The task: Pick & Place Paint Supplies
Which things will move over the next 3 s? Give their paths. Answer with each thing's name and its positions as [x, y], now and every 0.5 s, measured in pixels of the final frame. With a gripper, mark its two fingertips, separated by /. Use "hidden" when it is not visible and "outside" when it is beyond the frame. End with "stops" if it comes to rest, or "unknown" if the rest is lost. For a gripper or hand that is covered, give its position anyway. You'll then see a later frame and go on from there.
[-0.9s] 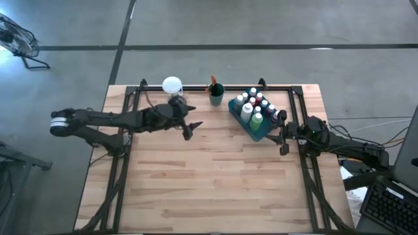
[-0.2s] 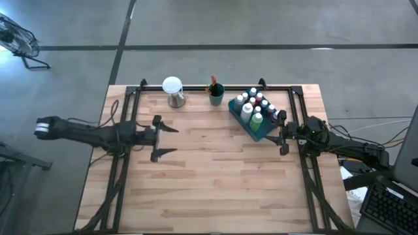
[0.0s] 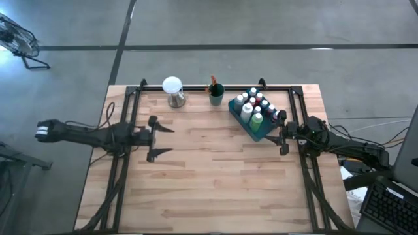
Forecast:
robot's left gripper: [175, 132]/[174, 149] [169, 133]/[168, 150] stops

